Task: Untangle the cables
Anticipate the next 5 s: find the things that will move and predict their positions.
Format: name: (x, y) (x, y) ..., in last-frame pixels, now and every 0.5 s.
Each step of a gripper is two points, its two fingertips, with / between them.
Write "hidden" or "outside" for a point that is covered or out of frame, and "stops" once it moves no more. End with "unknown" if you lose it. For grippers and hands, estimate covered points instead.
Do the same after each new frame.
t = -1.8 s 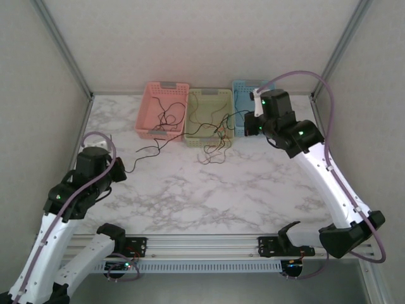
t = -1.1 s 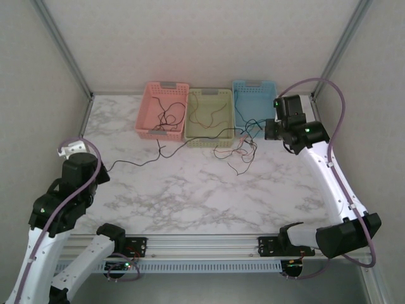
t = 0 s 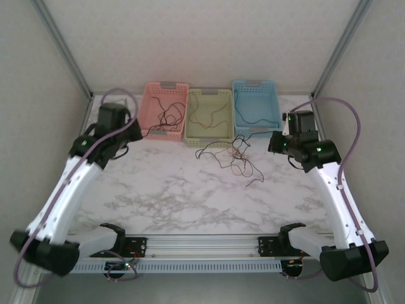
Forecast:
black cable: (238, 141) (240, 146) (240, 149) (232, 147) (221, 140) (217, 137) (217, 137) (218, 138) (221, 138) (235, 140) (240, 139)
black cable: (225, 153) (225, 157) (222, 160) (211, 158) (197, 150) (191, 147) (189, 147) (191, 150) (200, 158) (222, 155) (220, 160)
green cable: (234, 147) (234, 152) (232, 156) (224, 155) (211, 148) (205, 145) (203, 145) (201, 145) (194, 145) (164, 139) (160, 137)
orange cable: (238, 161) (239, 165) (238, 167) (229, 168) (218, 164) (212, 160) (211, 159) (208, 162) (199, 169) (224, 160) (222, 163)
thin black cable: (244, 167) (245, 170) (245, 172) (237, 174) (221, 173) (212, 172) (209, 172) (209, 171) (208, 170) (235, 161) (237, 169)
robot's left gripper: (135, 126)/(135, 126) (143, 110)/(143, 110) (143, 107)/(159, 101) (152, 115)/(168, 113) (190, 165)/(198, 169) (197, 162)/(206, 168) (202, 152)/(213, 162) (209, 156)/(210, 156) (183, 159)/(184, 159) (132, 156)/(132, 156) (134, 156)/(135, 156)
robot's right gripper: (275, 140)/(275, 140) (275, 146)/(276, 146) (275, 148)/(275, 148) (262, 148)/(262, 148) (250, 142)/(250, 142) (242, 140)/(242, 140) (241, 140)/(241, 140) (242, 141)/(242, 141) (246, 134)/(246, 134) (277, 138)/(277, 138) (268, 134)/(268, 134)

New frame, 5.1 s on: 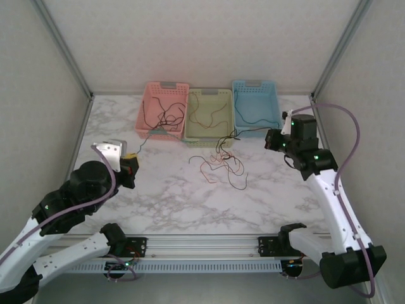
black cable: (240, 139) (256, 149) (261, 154) (267, 159) (272, 164) (269, 162) (256, 154) (233, 140) stops
black cable: (218, 162) (229, 169) (232, 171) (235, 173) (239, 175) (238, 174) (230, 168) (215, 155) (209, 152) (208, 149) (195, 149)
green cable: (161, 137) (181, 118) (204, 113) (227, 109) (249, 104) (252, 112) stops
orange cable: (219, 165) (225, 172) (231, 174) (237, 176) (243, 178) (243, 177) (235, 174) (218, 167) (215, 165) (213, 167) (203, 169)
thin black cable: (235, 172) (240, 179) (243, 182) (246, 185) (249, 187) (249, 186) (240, 182) (221, 174) (215, 178) (211, 175) (204, 179)
robot's left gripper: (135, 154)/(136, 155) (153, 133)/(153, 134) (197, 107)/(197, 107) (239, 102)/(240, 102) (239, 109)/(242, 108) (244, 114)/(256, 111) (213, 100)/(226, 104) (185, 156)/(196, 167) (203, 153)/(213, 165) (216, 141)/(223, 151) (223, 139)/(223, 140)
robot's right gripper: (269, 135)/(269, 135) (286, 147)/(286, 147) (300, 156)/(300, 156) (302, 163)/(302, 163) (302, 163)/(302, 163) (299, 162)/(299, 162) (284, 154)/(284, 154) (264, 140)/(264, 140) (261, 138)/(261, 138) stops

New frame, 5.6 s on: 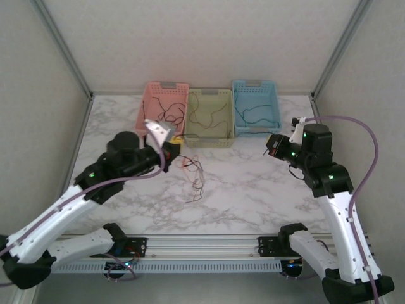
black cable: (232, 136) (236, 145) (216, 117) (185, 88) (167, 87) (161, 99) (159, 105) (156, 107) stops
black cable: (180, 149) (155, 157) (141, 159) (132, 166) (129, 168) (129, 168) (129, 168) (129, 168) (131, 167) (143, 160) (154, 154)
orange cable: (191, 171) (160, 176) (152, 180) (145, 187) (144, 188) (144, 188) (144, 188) (144, 188) (145, 187) (155, 181) (164, 176)
thin black cable: (196, 183) (168, 185) (160, 189) (153, 193) (153, 193) (153, 193) (153, 193) (153, 193) (154, 193) (163, 189) (172, 186)
robot's left gripper: (183, 142)/(184, 142) (151, 147)/(151, 147) (136, 150)/(137, 150) (127, 159)/(127, 159) (124, 161)/(124, 161) (124, 161)/(124, 161) (124, 161)/(124, 161) (124, 161)/(125, 161) (124, 161)/(125, 161) (133, 162)/(133, 162) (146, 151)/(146, 151)
robot's right gripper: (268, 140)/(268, 140) (269, 146)/(269, 146) (253, 122)/(253, 122) (213, 84)/(213, 84) (188, 86)/(188, 86) (182, 100)/(183, 100) (172, 108)/(181, 111) (163, 119)/(176, 120) (167, 125)/(182, 124) (172, 114)/(185, 113) (198, 154)/(206, 150)

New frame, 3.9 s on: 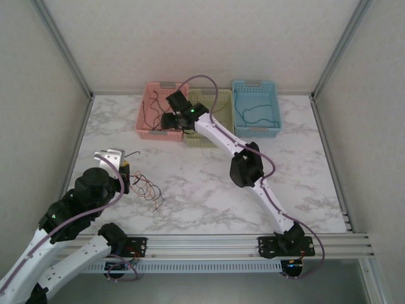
black cable: (129, 168) (140, 162) (152, 155) (162, 150) (166, 150) (170, 151) (168, 136) (167, 130) (167, 126) (168, 122) (141, 120)
orange cable: (144, 188) (153, 182) (162, 177) (170, 173) (174, 174) (178, 175) (178, 162) (182, 166) (184, 168) (185, 169) (198, 167)
thin black cable: (153, 193) (162, 190) (171, 187) (179, 185) (182, 188) (186, 191) (179, 179) (203, 194) (209, 196) (209, 194) (209, 192)
robot's left gripper: (124, 161)/(125, 161) (129, 162)/(130, 162) (145, 154)/(145, 154) (155, 140)/(155, 140) (155, 132)/(155, 132) (165, 138)/(166, 139) (168, 122)/(168, 122) (166, 121)/(166, 121) (160, 119)/(160, 119) (159, 116)/(160, 116) (156, 115)/(156, 115)
robot's right gripper: (166, 124)/(181, 124) (169, 117)/(182, 116) (197, 141)/(206, 138) (196, 167)/(201, 164) (189, 169)/(192, 167) (193, 164)/(196, 161) (196, 164)/(197, 163) (192, 163)/(196, 158) (190, 166)/(197, 155) (174, 164)/(180, 153) (177, 152)/(178, 151)

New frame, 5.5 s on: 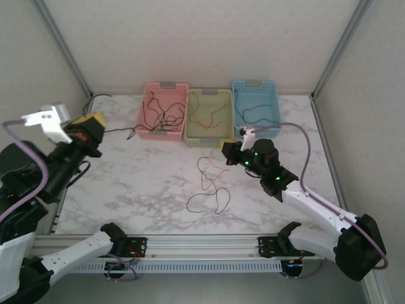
black cable: (108, 118) (86, 130) (100, 144) (110, 149) (114, 152) (127, 140) (142, 125) (156, 113) (158, 115) stops
orange cable: (214, 163) (219, 162) (220, 71) (207, 52) (207, 74) (207, 92) (208, 108) (208, 120) stops
robot's left gripper: (99, 113)/(100, 113) (72, 125)/(72, 125) (89, 138)/(89, 138) (101, 142)/(101, 142) (103, 144)/(103, 144) (106, 143)/(106, 143) (133, 115)/(133, 115) (152, 98)/(152, 98) (145, 96)/(165, 91) (111, 120)/(133, 114) (113, 160)/(134, 157)
robot's right gripper: (221, 143)/(222, 143) (232, 131)/(232, 131) (231, 53)/(231, 53) (215, 27)/(215, 27) (208, 50)/(208, 50) (205, 89)/(211, 90) (211, 98)/(226, 100) (239, 140)/(254, 140) (236, 174)/(249, 174) (212, 195)/(224, 195) (210, 197)/(210, 197)

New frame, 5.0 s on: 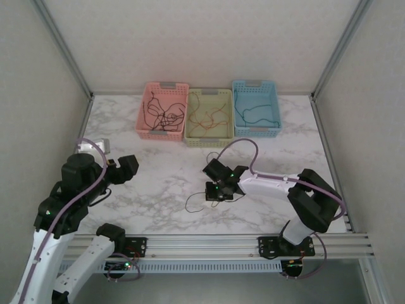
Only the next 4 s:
thin black cable: (208, 189) (176, 130) (161, 106) (162, 115) (163, 119) stops
robot's left gripper: (113, 160)/(133, 156) (109, 169)/(130, 166) (105, 172)/(125, 169) (105, 172)/(125, 169) (105, 172)/(126, 169) (97, 161)/(121, 152) (100, 163)/(123, 154) (108, 155)/(129, 150) (113, 146)/(135, 141)
robot's right gripper: (210, 197)/(211, 197) (176, 109)/(176, 109) (161, 89)/(161, 89) (160, 103)/(160, 103) (152, 114)/(167, 112) (172, 94)/(189, 91) (256, 152)/(280, 154) (284, 158)/(304, 167) (272, 149)/(290, 153)

